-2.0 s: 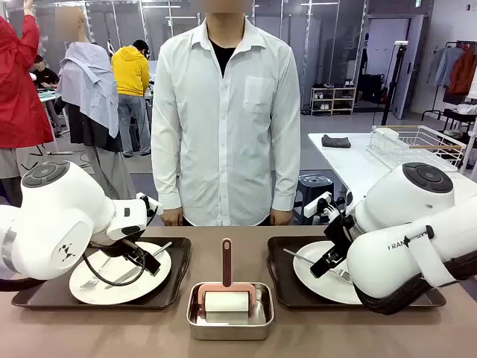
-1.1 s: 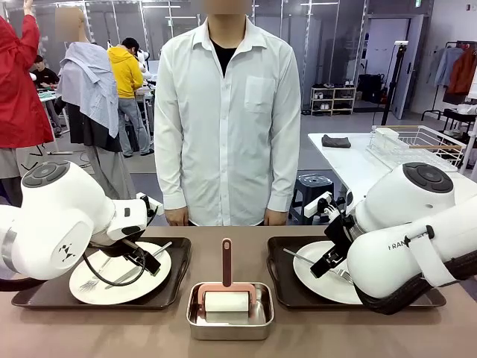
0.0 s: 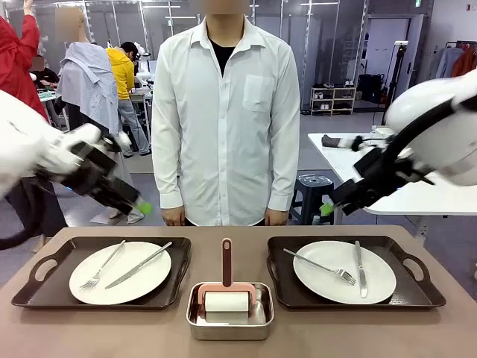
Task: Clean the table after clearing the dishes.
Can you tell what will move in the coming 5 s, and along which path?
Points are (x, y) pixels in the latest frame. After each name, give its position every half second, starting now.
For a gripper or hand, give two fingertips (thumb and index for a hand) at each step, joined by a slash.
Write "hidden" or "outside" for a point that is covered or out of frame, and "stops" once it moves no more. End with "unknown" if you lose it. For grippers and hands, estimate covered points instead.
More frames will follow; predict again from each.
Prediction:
dark brown tray: (353, 272) (353, 272) (353, 272) (353, 272) (353, 272) (353, 272) (353, 272) (334, 256) (324, 224) (342, 182) (352, 163)
white plate: (344, 272) (344, 272) (344, 272) (344, 272) (344, 272) (344, 272) (344, 272) (329, 255) (322, 221) (339, 181) (348, 160)
silver fork: (322, 267) (322, 267) (322, 267) (322, 267) (322, 267) (322, 267) (322, 267) (309, 253) (307, 223) (330, 185) (341, 163)
silver knife: (361, 269) (361, 269) (361, 269) (361, 269) (361, 269) (361, 269) (361, 269) (342, 250) (329, 215) (339, 176) (345, 158)
hand on the left: (182, 225)/(177, 230) (182, 225)/(177, 230) (182, 225)/(177, 230) (193, 222)/(188, 227) (204, 219)/(199, 225) (259, 236)/(259, 249) (272, 247)/(265, 256) (262, 245)/(257, 252) (274, 226)/(270, 234) (320, 194)/(317, 202) (344, 172)/(341, 179)
hand on the right: (267, 223)/(272, 230) (266, 223)/(271, 230) (265, 223)/(271, 230) (277, 219)/(281, 226) (289, 214)/(291, 223) (392, 219)/(397, 228) (397, 250)/(408, 251) (359, 228)/(370, 229) (323, 195)/(333, 196) (313, 163)/(323, 163) (317, 145)/(325, 146)
robot's left gripper: (145, 211)/(129, 211) (35, 189)/(35, 212) outside stops
robot's right gripper: (345, 213)/(325, 211) (437, 223)/(428, 199) outside outside outside outside outside outside outside outside (367, 175)/(356, 159)

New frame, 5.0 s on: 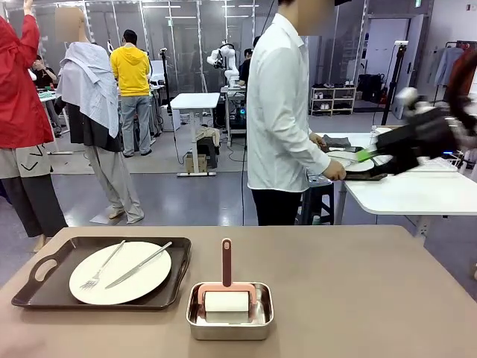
silver fork: (341, 163) hidden hidden hidden (348, 155) hidden hidden hidden hidden hidden hidden
hand on the left: (344, 172)/(341, 179) outside outside outside (358, 154)/(353, 160) outside outside outside outside outside outside
robot's right gripper: (367, 175)/(356, 159) (299, 213)/(285, 213) (302, 211)/(288, 212) (297, 211)/(284, 212) (247, 214)/(240, 225) (231, 228)/(229, 240) (228, 244)/(228, 256) (228, 261)/(228, 273) (227, 267)/(227, 275) (227, 269)/(227, 271) (224, 267)/(224, 267)

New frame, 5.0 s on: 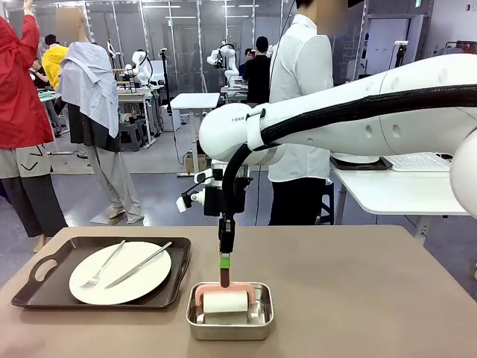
pink lint roller: (225, 288) (258, 234) (299, 258) (307, 266) (301, 265) (297, 267) (313, 269) (366, 270) (415, 266) (414, 233) (415, 230)
silver fork: hidden (380, 107) (387, 123) hidden hidden hidden hidden (388, 132) stops
silver knife: (352, 154) (352, 154) (352, 154) (352, 154) (352, 154) (351, 146) (352, 128) (359, 116) (358, 112) (354, 117) (367, 110)
dark gray cloth: hidden hidden hidden hidden hidden (337, 121) (344, 115) (354, 112) (356, 107) (354, 115) (346, 113)
hand on the left: outside (376, 109)/(375, 116) (385, 115)/(386, 121) (373, 136)/(370, 144) (351, 150)/(346, 154) (353, 141)/(349, 148) (360, 123)/(357, 130) (355, 113)/(352, 122) (351, 105)/(350, 115) (348, 109)/(348, 118) (362, 111)/(361, 118)
robot's right gripper: (224, 267)/(224, 267) (257, 209)/(254, 211) (322, 240)/(317, 238) (324, 252)/(319, 249) (320, 250)/(315, 246) (315, 256)/(311, 250) (332, 262)/(328, 257) (389, 261)/(384, 256) (438, 257)/(431, 254) (430, 219)/(424, 217) (432, 212)/(425, 211)

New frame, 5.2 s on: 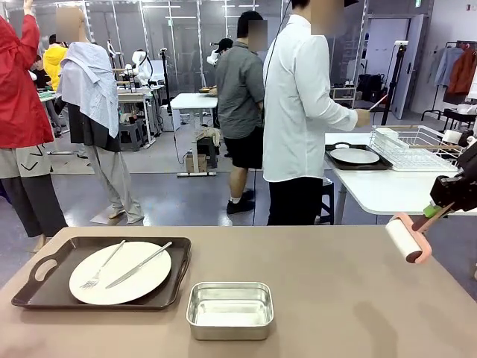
pink lint roller: (416, 231) (391, 223) (365, 215) (331, 217) (282, 237) (242, 254) (235, 266) (227, 280) (227, 289) (230, 290) (231, 289)
silver knife: (374, 106) (380, 116) (386, 126) (389, 132) hidden hidden hidden hidden hidden hidden hidden
hand on the left: (369, 112)/(368, 118) (370, 128)/(369, 134) (371, 143)/(369, 151) (372, 153)/(370, 160) outside outside outside outside outside outside outside
robot's right gripper: (433, 214)/(426, 212) (432, 214)/(425, 212) (429, 213)/(423, 211) (323, 187)/(319, 189) (257, 224)/(256, 230) (249, 230)/(248, 237) (248, 232)/(247, 239) (222, 262)/(221, 268) (224, 265)/(224, 270) (231, 269)/(231, 274) (234, 261)/(232, 275)

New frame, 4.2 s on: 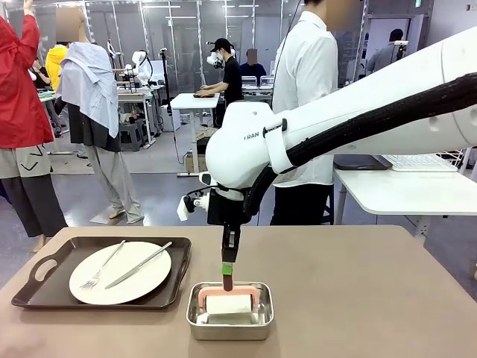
hand on the left: outside outside outside outside outside (313, 183)/(320, 188) (303, 185)/(311, 189) (293, 187)/(300, 190) (228, 197)/(229, 201) (182, 204)/(178, 210) (181, 212)/(179, 218)
hand on the right: outside outside outside outside outside outside outside outside outside (272, 204)/(272, 210) (271, 217)/(272, 224)
robot's right gripper: (226, 268)/(226, 273) (232, 267)/(231, 272) (236, 255)/(234, 275) (234, 248)/(231, 269) (235, 248)/(232, 270) (234, 248)/(232, 270) (261, 221)/(252, 228) (350, 216)/(341, 197) (459, 241)/(459, 207) (470, 244)/(471, 209) (470, 243)/(470, 207)

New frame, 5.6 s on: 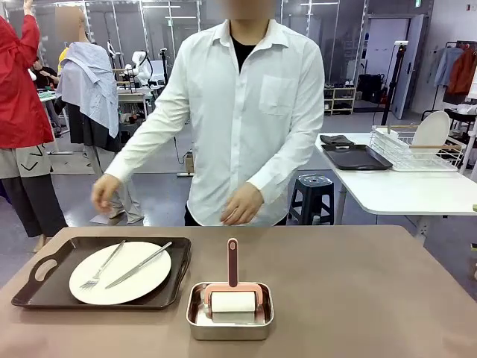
dark brown tray: (107, 273) (107, 273) (136, 253) (175, 230) (247, 195) (320, 160) (352, 147) (355, 152) stops
white plate: (120, 273) (120, 273) (149, 251) (184, 227) (249, 192) (313, 157) (344, 144) (350, 150) (352, 153) stops
silver fork: (101, 268) (101, 268) (129, 248) (151, 232) hidden hidden hidden hidden (348, 155) stops
silver knife: (138, 266) (138, 266) (161, 247) (180, 231) hidden hidden hidden hidden (347, 151) stops
hand on the left: (108, 203)/(104, 213) (48, 247)/(37, 257) (77, 234)/(66, 247) (120, 219)/(110, 234) (221, 193)/(213, 205) (322, 166)/(315, 176) (367, 152)/(362, 161) (367, 155)/(363, 163) (366, 155)/(364, 161) (360, 153)/(359, 157) (351, 147)/(347, 150)
hand on the right: (222, 219)/(226, 225) (184, 260)/(196, 277) (205, 238)/(212, 252) (222, 220)/(224, 231) outside outside outside outside outside outside (329, 137)/(333, 140)
robot's left gripper: outside outside outside outside (57, 144)/(51, 164) (161, 184)/(155, 183) (174, 235)/(179, 219) (174, 235)/(179, 219) (199, 234)/(203, 219) (225, 237)/(228, 223) (236, 242)/(237, 228)

